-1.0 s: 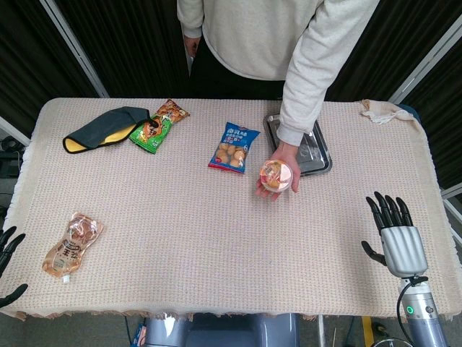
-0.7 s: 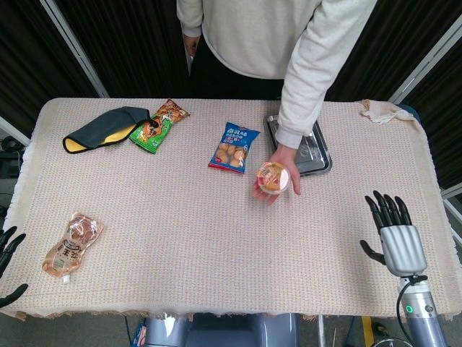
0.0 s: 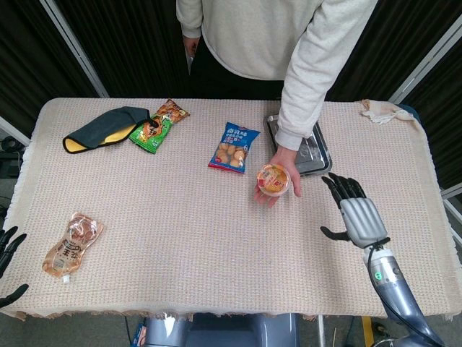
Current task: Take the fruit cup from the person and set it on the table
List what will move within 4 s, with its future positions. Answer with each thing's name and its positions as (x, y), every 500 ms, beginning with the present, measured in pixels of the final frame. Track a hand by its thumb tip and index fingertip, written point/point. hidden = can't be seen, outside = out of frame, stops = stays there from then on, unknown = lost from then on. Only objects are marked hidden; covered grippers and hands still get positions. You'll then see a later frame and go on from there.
clear plastic fruit cup: (274, 180) (274, 181) (272, 182) (271, 182) (273, 182) (304, 193) (336, 219) (325, 227) (317, 226)
right robot hand: (321, 228)/(322, 177) (278, 208)/(274, 161) (268, 207)/(264, 163) (268, 201)/(266, 162) (269, 200)/(269, 163) (299, 212)/(300, 174) (329, 236)/(332, 200) (328, 242)/(331, 206) (335, 238)/(337, 199)

